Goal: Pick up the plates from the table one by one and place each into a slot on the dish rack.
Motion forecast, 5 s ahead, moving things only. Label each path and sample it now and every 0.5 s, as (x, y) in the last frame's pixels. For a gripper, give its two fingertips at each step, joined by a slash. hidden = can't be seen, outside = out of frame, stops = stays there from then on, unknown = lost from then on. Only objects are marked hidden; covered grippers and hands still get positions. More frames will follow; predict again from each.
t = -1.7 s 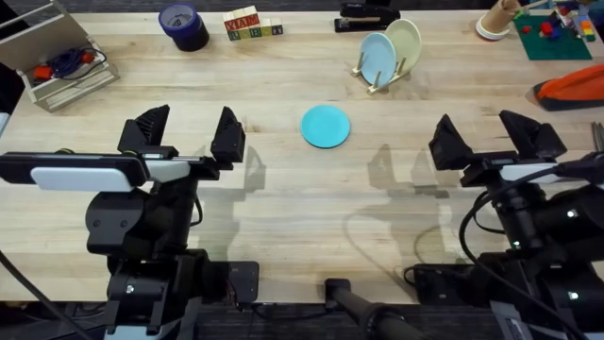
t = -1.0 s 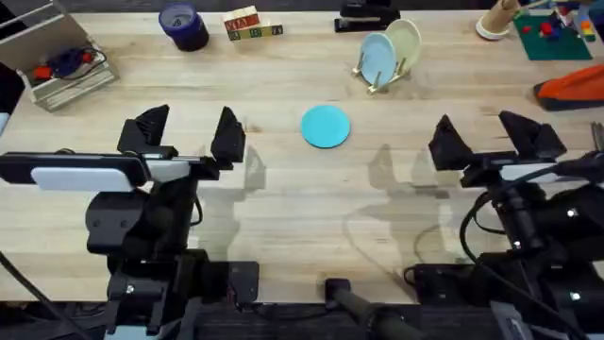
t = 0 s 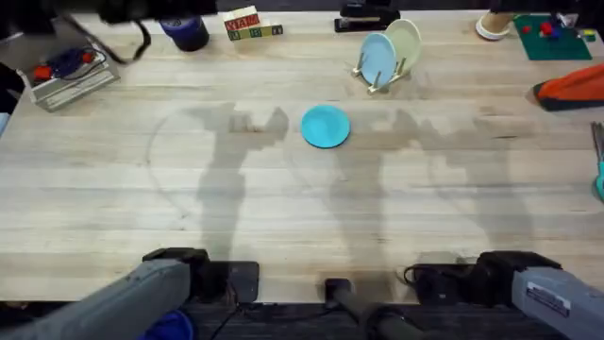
robot's left gripper: outside (220, 16)/outside (234, 27)/outside (254, 11)/(254, 11) (265, 13)/(265, 13) (303, 45)/(303, 45) (312, 60)/(312, 60) (310, 70)/(310, 70) (312, 65)/(312, 65) (312, 68)/(313, 68) (315, 83)/(315, 83)

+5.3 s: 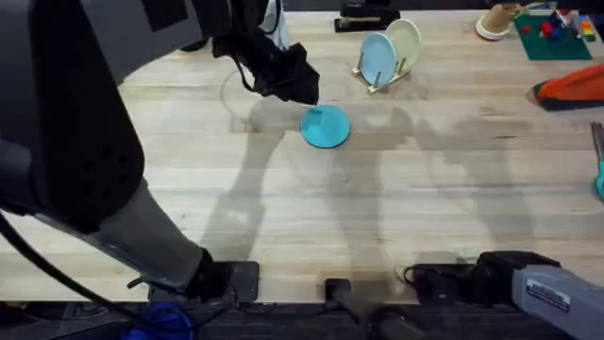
robot's left gripper: (314, 99)/(314, 99) (312, 117)/(312, 116) (310, 130)/(310, 130) stops
robot's right gripper: outside/(562, 1) outside/(562, 1) outside/(562, 1) outside/(562, 1) outside/(562, 1) (468, 3)/(519, 15) (416, 39)/(451, 52) (393, 78)/(421, 90) (387, 82)/(416, 96) (382, 73)/(410, 85) (365, 98)/(393, 107)

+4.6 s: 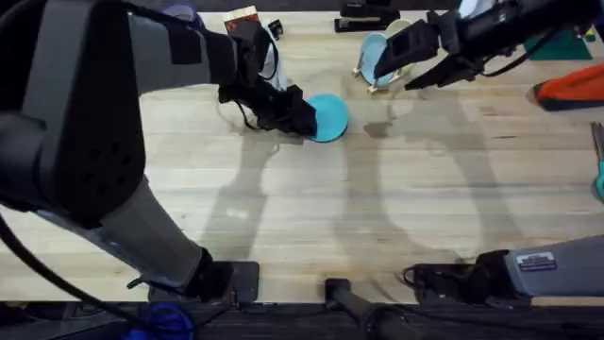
robot's right gripper: (379, 74)/(407, 85) (362, 101)/(390, 109) (353, 100)/(382, 106) (348, 106)/(377, 117) (334, 108)/(364, 115) (330, 110)/(360, 119) (325, 109)/(353, 117) (327, 110)/(346, 116) (334, 115)/(336, 116) stops

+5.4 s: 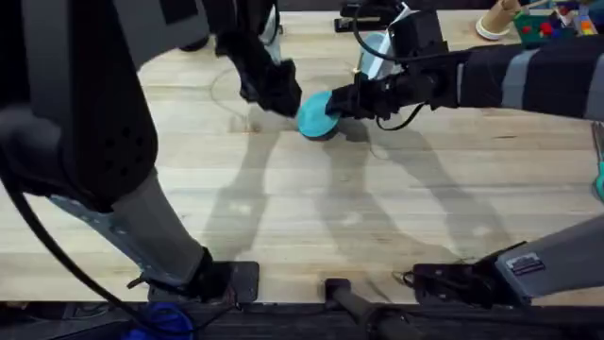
teal plate: (319, 113) (331, 96) (356, 62) (391, 25) (417, 9) (467, 0) (457, 0) (461, 0) (473, 0) (483, 0) (460, 0)
robot's left gripper: (292, 112)/(292, 112) (270, 73)/(270, 73) (242, 68)/(284, 72) stops
robot's right gripper: (332, 111)/(332, 111) (343, 94)/(343, 94) (367, 53)/(367, 53) (402, 23)/(402, 23) (430, 5)/(430, 5) outside outside outside outside outside outside

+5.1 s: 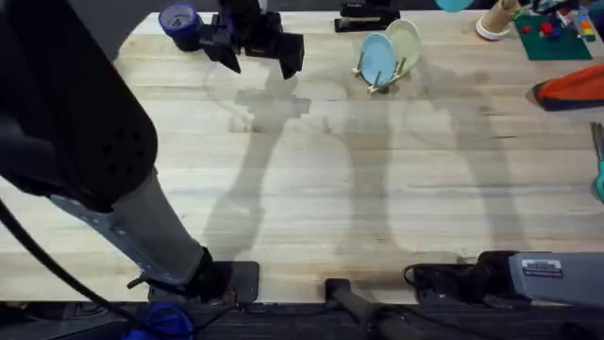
teal plate: (456, 0) (435, 8) (414, 16) (402, 23) (403, 27) (403, 31) (399, 40) (395, 46) (393, 49) stops
robot's right gripper: outside outside (416, 7)/(416, 7) (412, 15)/(412, 15) (413, 19)/(413, 19) (413, 20)/(413, 20) (408, 33)/(408, 33) (405, 34)/(410, 32) (403, 34)/(411, 30) (403, 18)/(412, 13) outside

